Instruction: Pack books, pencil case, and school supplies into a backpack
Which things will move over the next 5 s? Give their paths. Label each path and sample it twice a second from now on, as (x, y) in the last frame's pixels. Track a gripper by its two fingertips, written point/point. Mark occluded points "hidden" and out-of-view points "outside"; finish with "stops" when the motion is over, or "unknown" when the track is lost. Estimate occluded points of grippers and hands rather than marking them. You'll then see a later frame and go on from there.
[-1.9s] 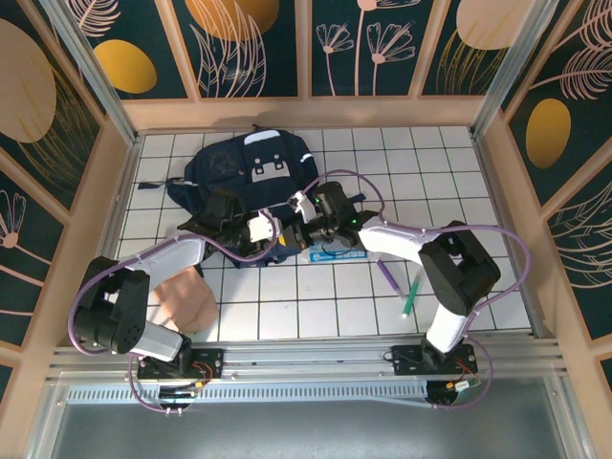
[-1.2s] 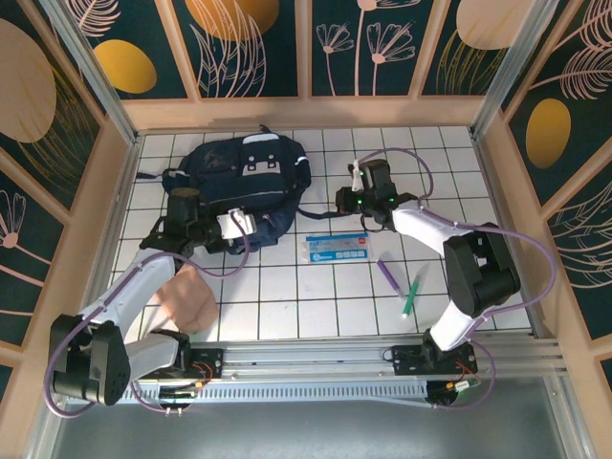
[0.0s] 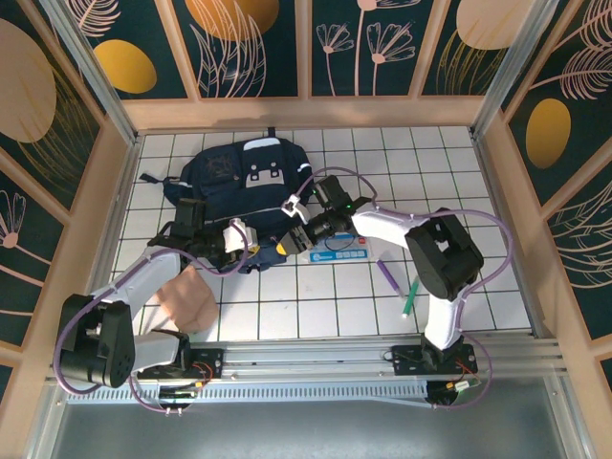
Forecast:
robot's left gripper: (260, 246)/(259, 247) (260, 248)/(260, 249) (258, 250)/(258, 251) (256, 246)/(256, 260) (267, 246)/(267, 258) (260, 253)/(260, 254) (263, 254)/(263, 254) (266, 254)/(266, 255) (261, 248)/(261, 248) (257, 253)/(257, 254) (260, 259)/(260, 259)
robot's right gripper: (278, 249)/(282, 245) (277, 247)/(278, 246) (282, 242)/(282, 242) (301, 235)/(302, 234) (285, 241)/(309, 227) (288, 243)/(299, 239) (275, 256)/(282, 254) (277, 256)/(277, 256) (284, 241)/(284, 241) (305, 243)/(306, 242) (271, 264)/(277, 258)

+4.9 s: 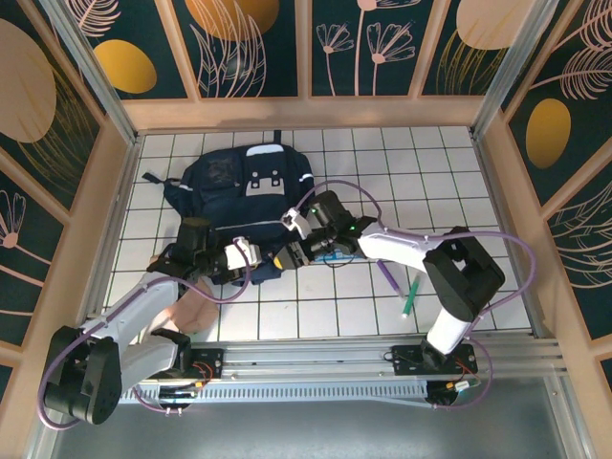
robot's left gripper: (259, 259)/(259, 259) (261, 259)/(261, 261) (249, 207)/(261, 241) (252, 221)/(260, 245) (260, 230)/(260, 230) (264, 199)/(264, 199) (275, 212)/(284, 232) (285, 225)/(307, 235) (283, 227)/(284, 227) (279, 208)/(279, 208) (278, 200)/(279, 200)
robot's right gripper: (276, 261)/(282, 255) (275, 264)/(282, 258) (305, 223)/(317, 221) (292, 222)/(305, 227) (289, 219)/(302, 223) (295, 226)/(308, 230) (290, 210)/(302, 215) (351, 197)/(364, 206) (349, 201)/(363, 208) (318, 221)/(331, 220) (290, 234)/(301, 228)

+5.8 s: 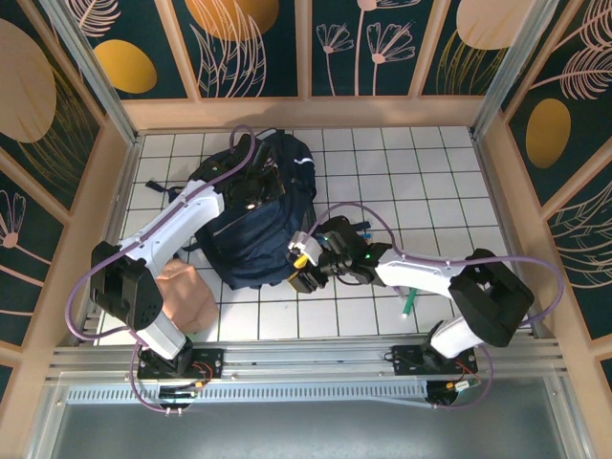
robot's left gripper: (276, 192)/(277, 192) (276, 193)/(277, 193) (276, 192)/(277, 192) (273, 192)/(274, 192) (272, 199)/(273, 199) (277, 201)/(278, 201) (277, 198)/(283, 196) (271, 230)/(279, 251) (280, 250)/(280, 269) (281, 261)/(281, 262) (277, 267)/(277, 267)
robot's right gripper: (289, 279)/(294, 263) (288, 262)/(294, 251) (295, 252)/(295, 252) (300, 249)/(300, 248) (279, 261)/(289, 248) (290, 254)/(296, 250) (295, 252)/(295, 252) (292, 253)/(292, 252) (293, 251)/(293, 251) (296, 252)/(296, 252) (321, 232)/(321, 232)

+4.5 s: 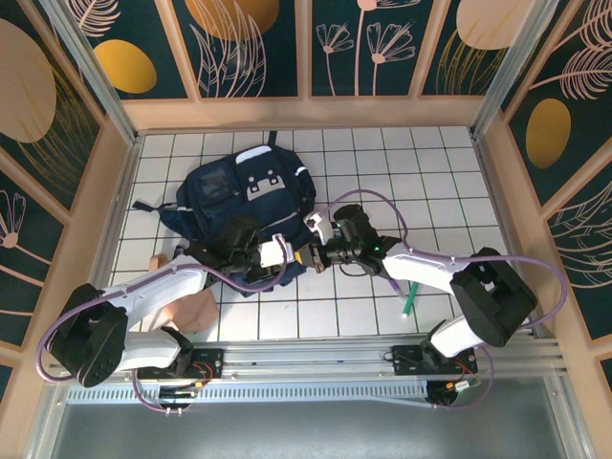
navy backpack: (243, 217) (245, 218) (252, 214) (253, 212) (252, 213) (252, 214) (252, 213) (251, 209) (255, 206) (267, 202) (271, 200)
robot's left gripper: (281, 261)/(281, 262) (277, 267)/(277, 267) (259, 265)/(259, 265) (258, 267)/(258, 268) (279, 231)/(274, 247) (269, 235)/(263, 255) (264, 242)/(264, 242) (264, 228)/(264, 228) (269, 212)/(269, 212) (284, 209)/(284, 209) (295, 210)/(295, 210)
robot's right gripper: (296, 252)/(296, 252) (321, 232)/(321, 232) (328, 224)/(328, 224) (323, 211)/(323, 211) (331, 207)/(342, 200) (321, 201)/(325, 186) (320, 215)/(320, 199) (310, 212)/(309, 205) (314, 208)/(314, 208) (316, 220)/(316, 220) (317, 222)/(317, 222)

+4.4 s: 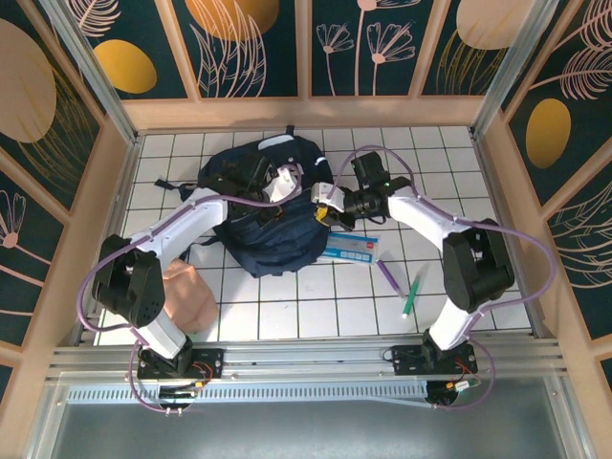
navy backpack: (267, 203) (270, 201) (274, 199) (274, 196) (271, 193) (268, 190) (269, 190) (272, 191) (274, 193) (267, 191) (271, 188)
robot's left gripper: (280, 210)/(280, 210) (295, 212)/(295, 212) (287, 194)/(287, 194) (292, 188)/(292, 188) (301, 176)/(301, 176) (300, 168)/(300, 168) (296, 162)/(296, 162) (292, 159)/(292, 159) (295, 161)/(295, 161) (293, 168)/(293, 168) (292, 152)/(292, 152)
robot's right gripper: (317, 217)/(317, 216) (316, 225)/(316, 224) (310, 206)/(311, 206) (319, 195)/(320, 195) (318, 188)/(319, 188) (300, 204)/(301, 204) (276, 213)/(276, 213) (268, 210)/(268, 209) (290, 214)/(290, 214) (263, 229)/(269, 223) (291, 248)/(292, 233)

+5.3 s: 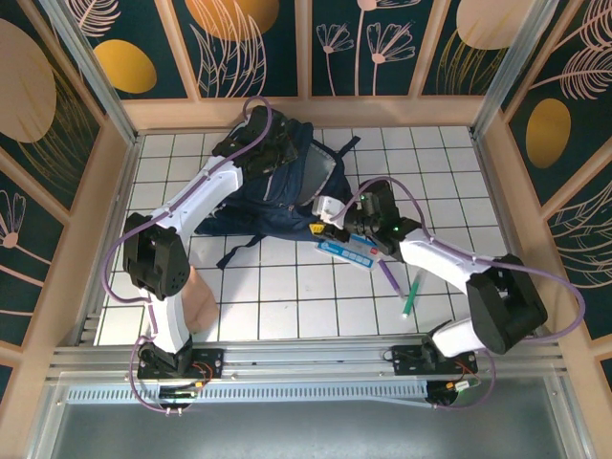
robot's left gripper: (290, 151)/(291, 151) (292, 151)/(292, 151) (296, 154)/(296, 154) (279, 157)/(296, 161) (276, 223)/(286, 229) (287, 220)/(296, 226) (287, 221)/(296, 228) (284, 219)/(284, 219) (243, 218)/(243, 218) (222, 201)/(244, 215) (251, 178)/(269, 209)
robot's right gripper: (311, 224)/(314, 209) (298, 212)/(301, 198) (296, 189)/(305, 182) (300, 184)/(300, 184) (299, 185)/(299, 185) (299, 187)/(299, 187) (298, 189)/(298, 189) (298, 188)/(298, 188) (300, 184)/(300, 184) (298, 181)/(298, 181) (284, 178)/(284, 178)

